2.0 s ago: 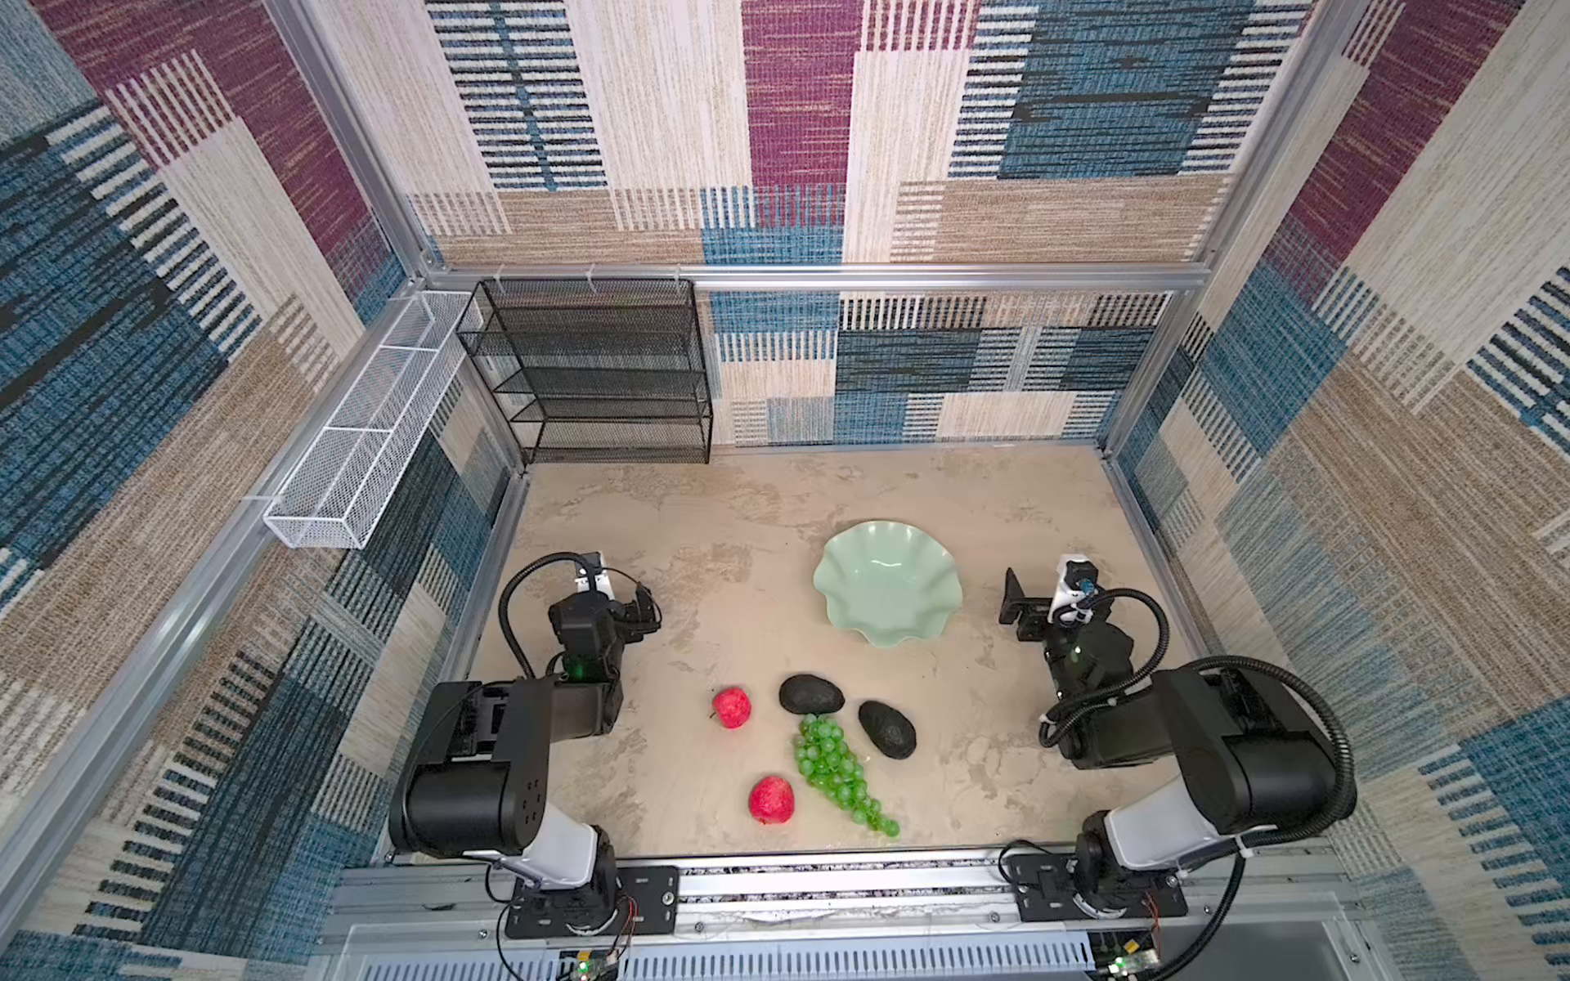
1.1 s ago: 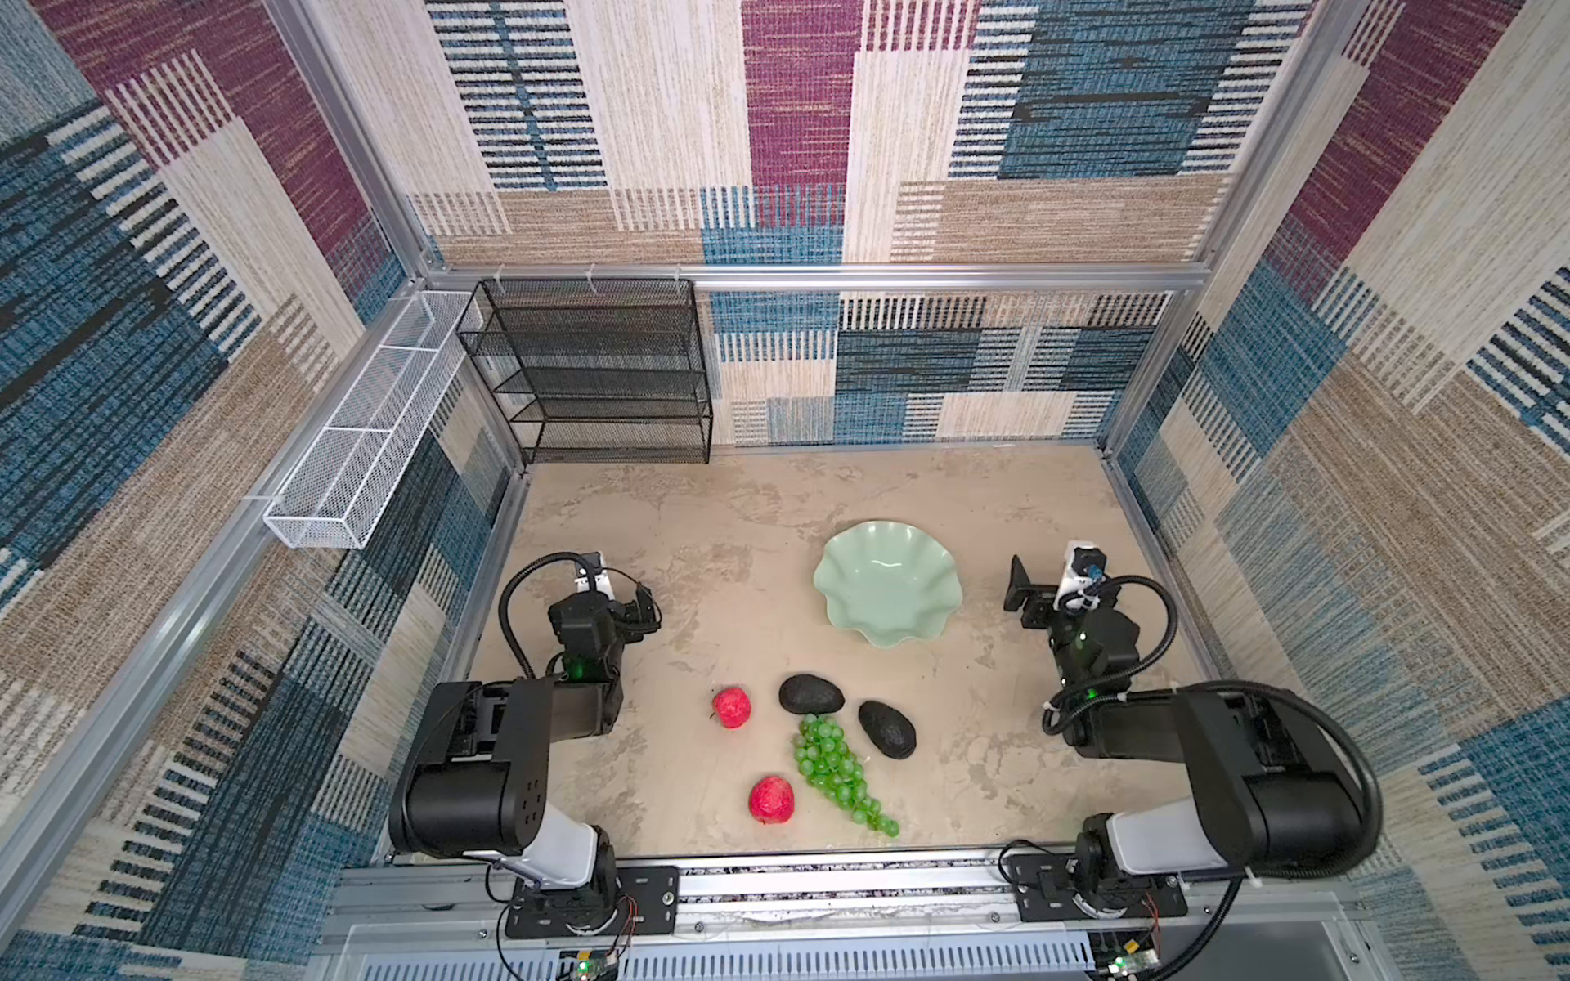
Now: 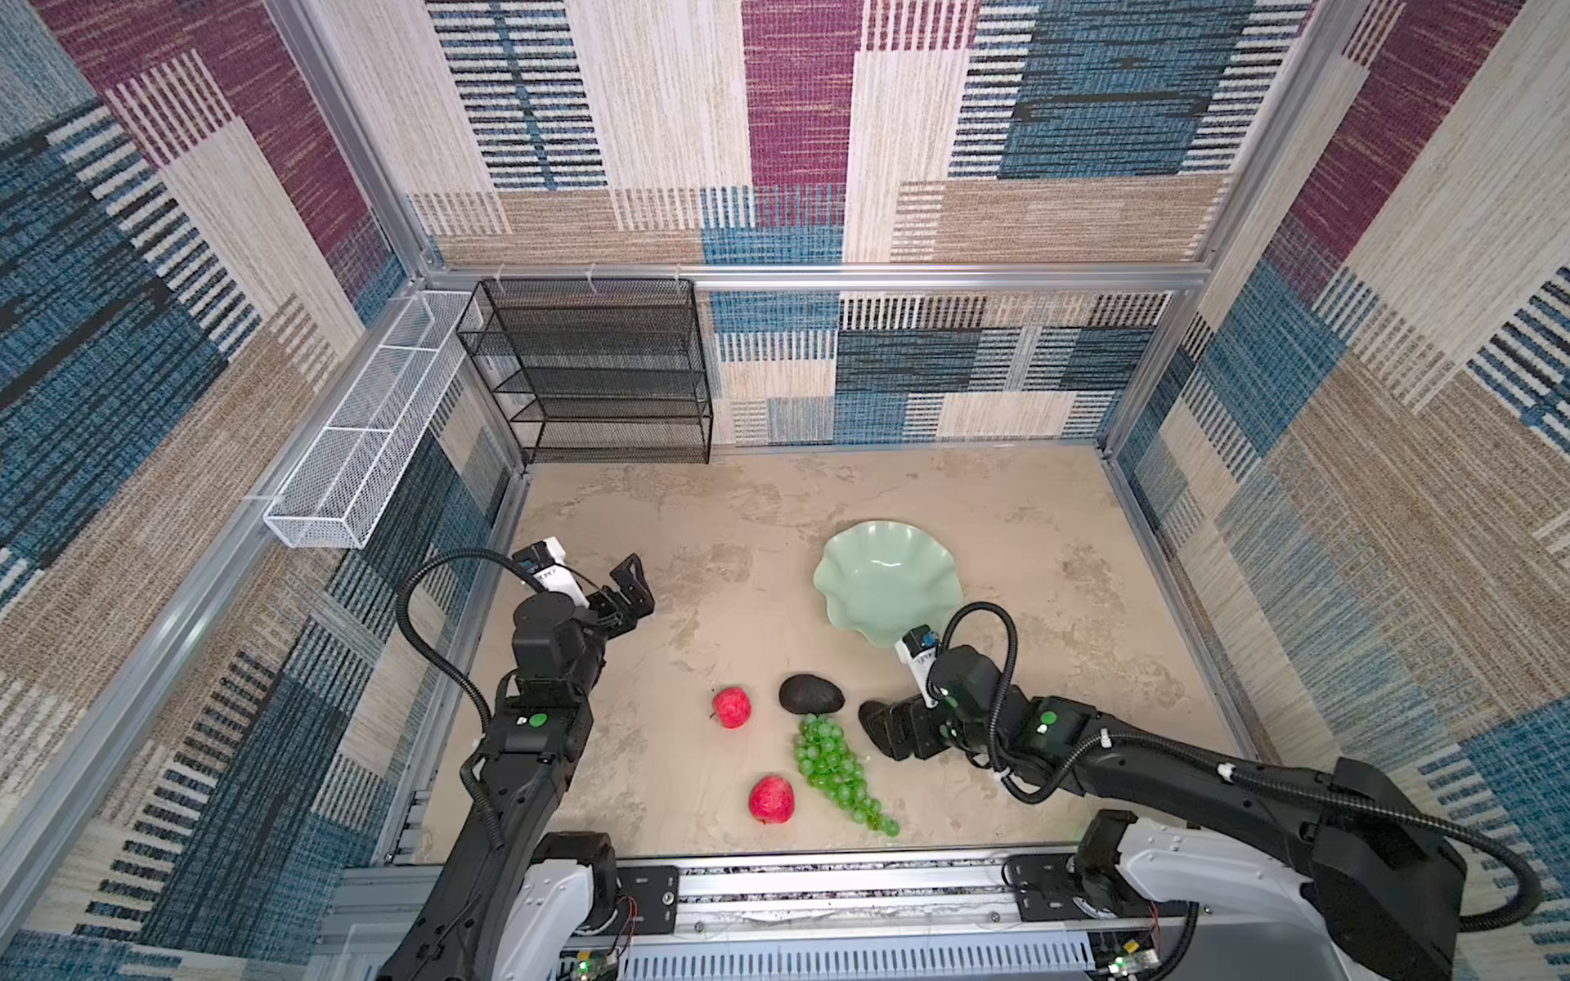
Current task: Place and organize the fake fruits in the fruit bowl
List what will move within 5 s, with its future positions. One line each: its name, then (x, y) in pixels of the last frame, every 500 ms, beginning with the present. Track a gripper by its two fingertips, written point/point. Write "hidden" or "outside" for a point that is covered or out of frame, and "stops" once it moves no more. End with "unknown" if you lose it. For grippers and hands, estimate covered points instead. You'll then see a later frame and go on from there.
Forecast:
dark avocado: (886, 728) (895, 721) (919, 617) (882, 582) stops
red round fruit: (731, 706) (731, 706) (731, 706) (731, 706) (731, 706) (731, 706) (736, 699) (768, 586) (871, 547) (900, 567) (908, 579)
robot's left gripper: (578, 584)/(636, 558) (580, 589)/(637, 563) (582, 596)/(638, 568) (615, 617)/(664, 592) (672, 667)/(716, 645) (701, 697)/(747, 679) (724, 698)/(745, 691) (759, 576)/(783, 574) (865, 534)/(889, 538) (897, 555)/(922, 560) (891, 552)/(928, 558)
robot's right gripper: (871, 722)/(919, 701) (881, 722)/(907, 715) (900, 609)/(932, 607) (863, 583)/(891, 579) (855, 587)/(894, 583) (869, 550)/(921, 545) (876, 556)/(929, 552) (901, 574)/(954, 573) (953, 630)/(1001, 635) stops

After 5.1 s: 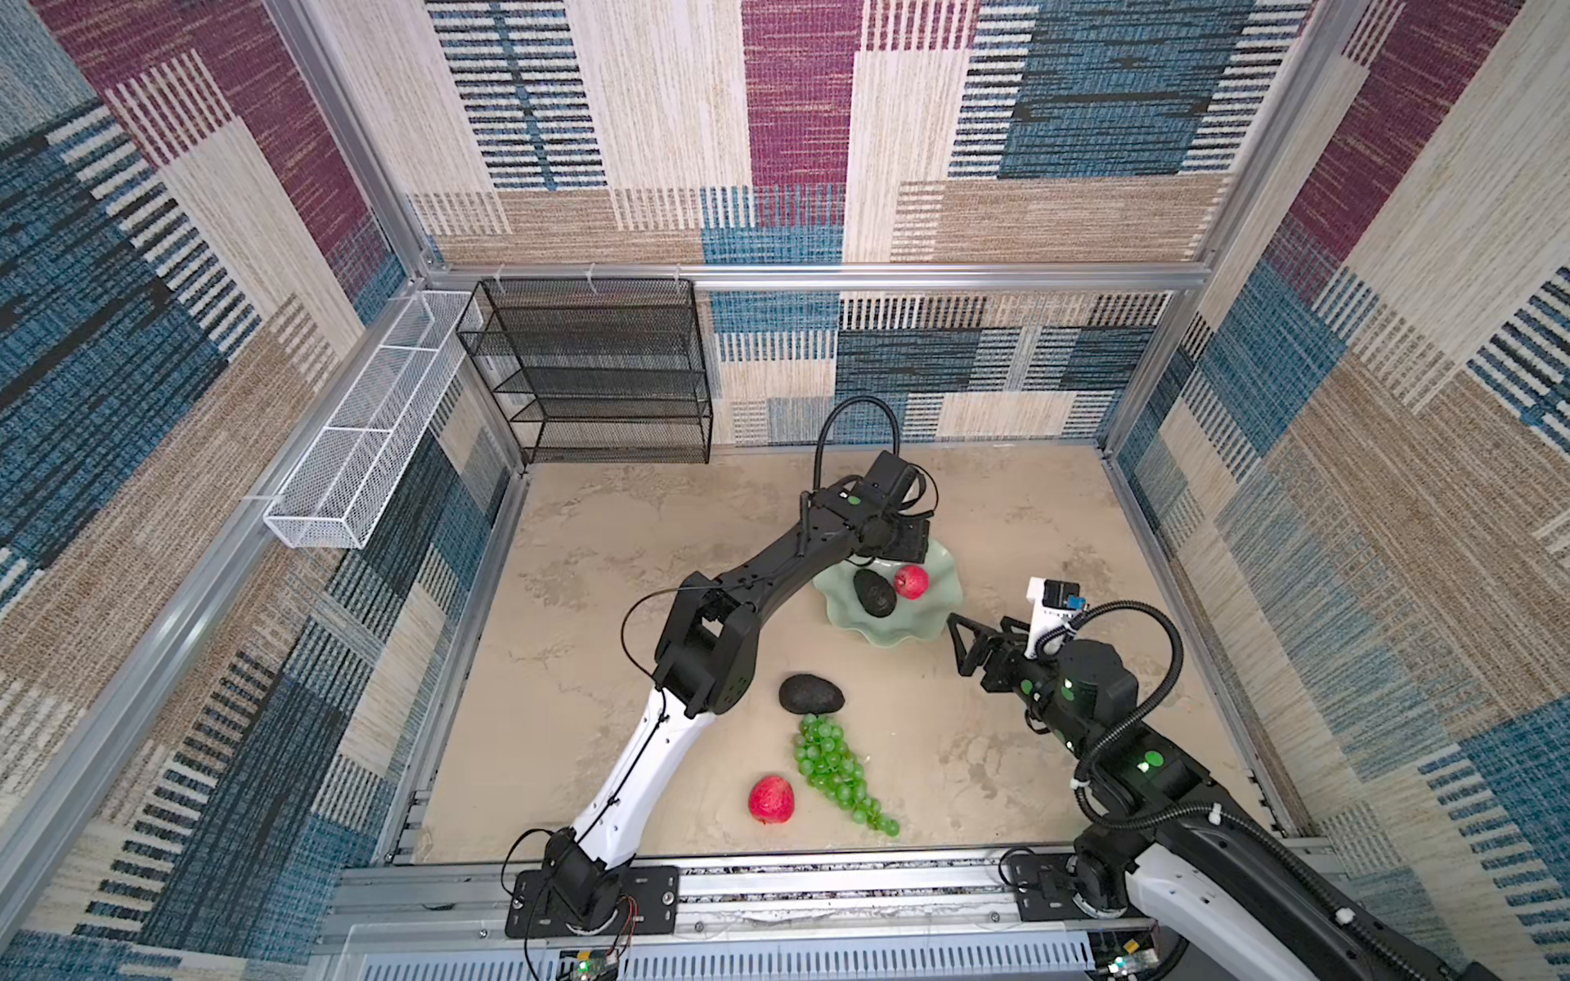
dark avocado: (812, 694) (812, 694) (812, 694) (807, 687) (806, 673) (837, 609) (907, 549) (896, 552) (891, 562) stops
robot's left gripper: (890, 543)/(927, 547) (737, 531)/(782, 526) (626, 615)/(677, 598) (622, 626)/(673, 608) (621, 627)/(672, 609) (618, 627)/(669, 608) (629, 626)/(679, 610) (652, 635)/(701, 623) (677, 674)/(723, 661) (734, 757)/(779, 757) (737, 789)/(786, 797)
robot's right gripper: (949, 619)/(999, 622) (840, 674)/(885, 643) (793, 707)/(829, 669) (790, 698)/(822, 671) (787, 683)/(812, 662) (827, 603)/(853, 589) (892, 545)/(920, 538) (881, 549)/(908, 541) (872, 540)/(917, 527) (883, 560)/(933, 549) (885, 568)/(935, 556)

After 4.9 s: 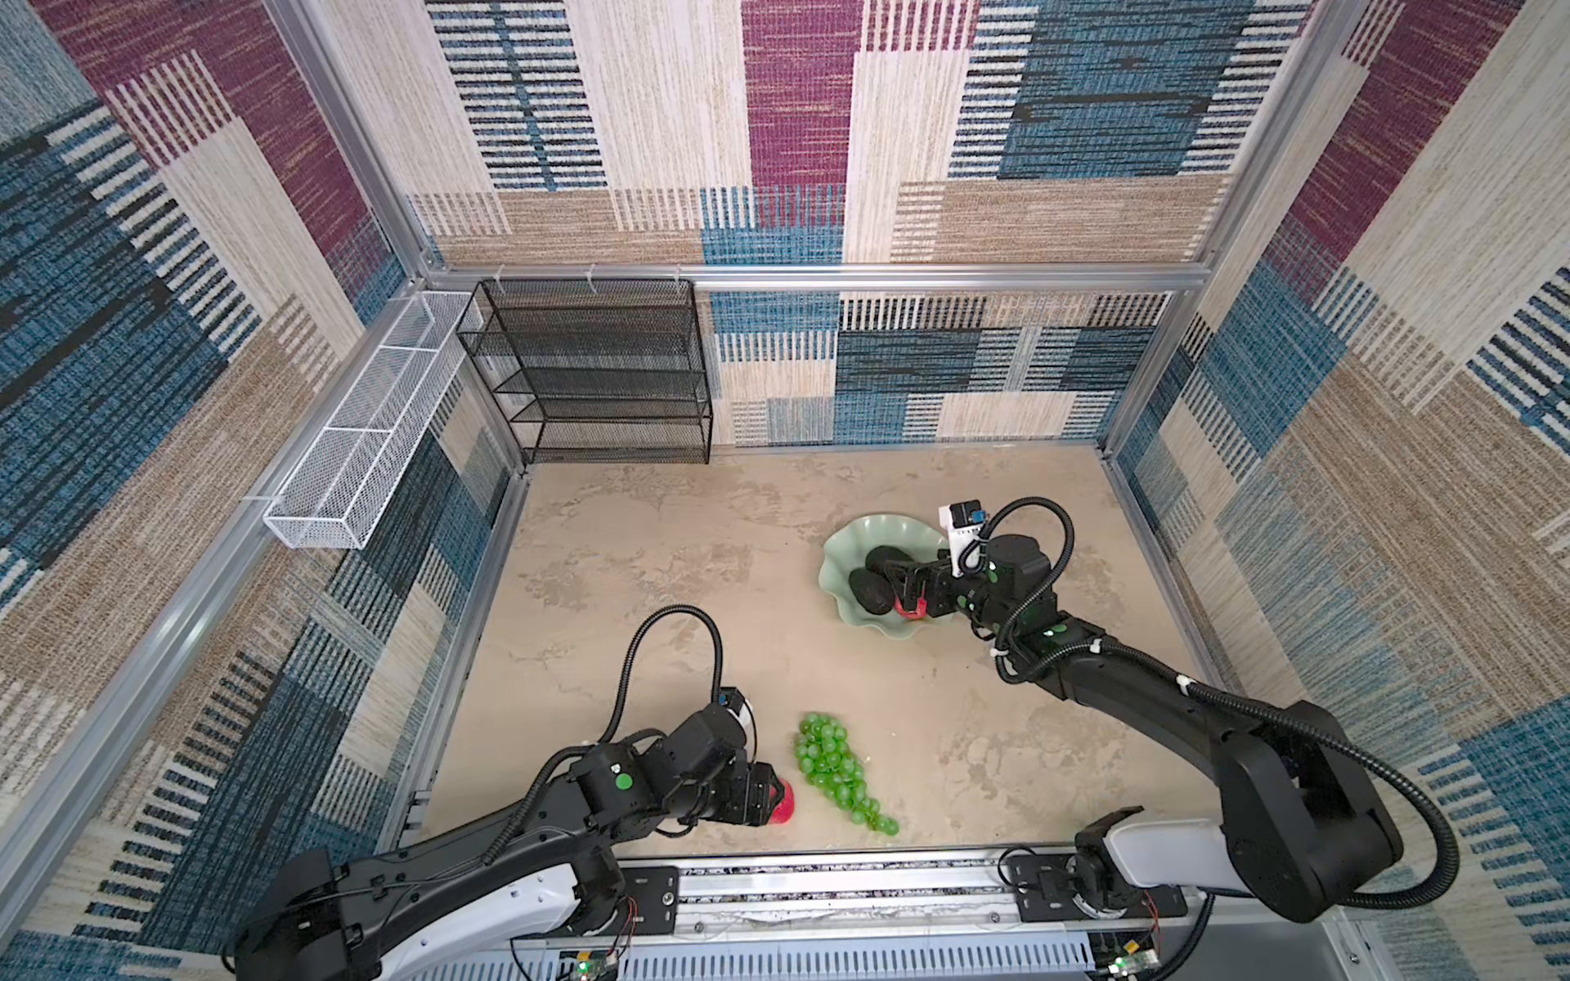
red round fruit: (770, 800) hidden (780, 679) (870, 607) (900, 602) hidden (893, 608) stops
green grape bunch: (839, 770) (839, 770) (839, 770) (839, 770) (839, 770) (839, 770) (839, 770) (839, 770) (839, 770) (843, 760) (873, 680)
robot's left gripper: (735, 786)/(782, 792) (744, 799)/(783, 807) (752, 715)/(791, 724) (862, 591)/(897, 606) (893, 596)/(924, 611) (882, 594)/(920, 613) (806, 544)/(851, 556) (667, 621)/(719, 611) (652, 633)/(702, 618) stops
robot's right gripper: (886, 565)/(937, 554) (886, 570)/(935, 559) (898, 575)/(948, 567) (966, 568)/(1020, 571) (970, 574)/(1024, 580) (969, 571)/(1024, 576) (946, 579)/(1000, 579) (848, 706)/(894, 682) (809, 773)/(854, 737) (814, 760)/(838, 745) (848, 675)/(870, 668)

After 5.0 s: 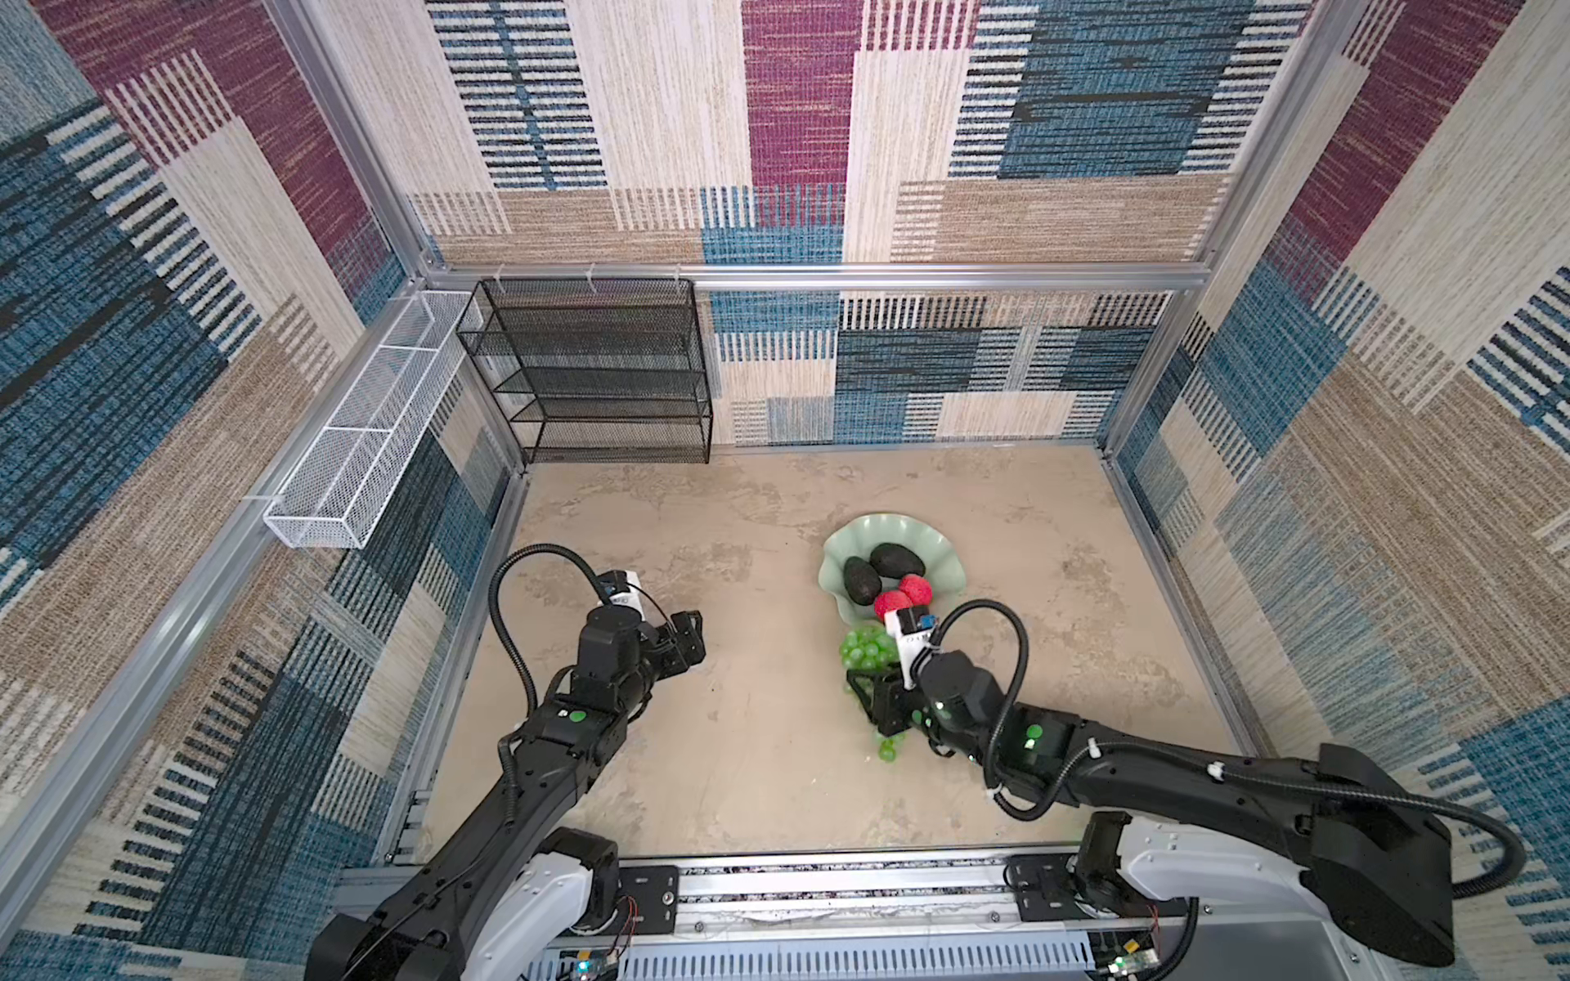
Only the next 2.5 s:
green grape bunch: (873, 679) (913, 564) (908, 557) (894, 559) stops
robot's left gripper: (650, 632)/(698, 616) (645, 628)/(694, 611) (632, 628)/(682, 611) (600, 627)/(659, 611) (575, 622)/(639, 613) (571, 598)/(634, 588)
robot's right gripper: (849, 674)/(870, 668) (890, 553)/(915, 550) (881, 540)/(916, 536) (900, 518)/(956, 512) (1000, 570)/(1067, 575) (1020, 573)/(1087, 580)

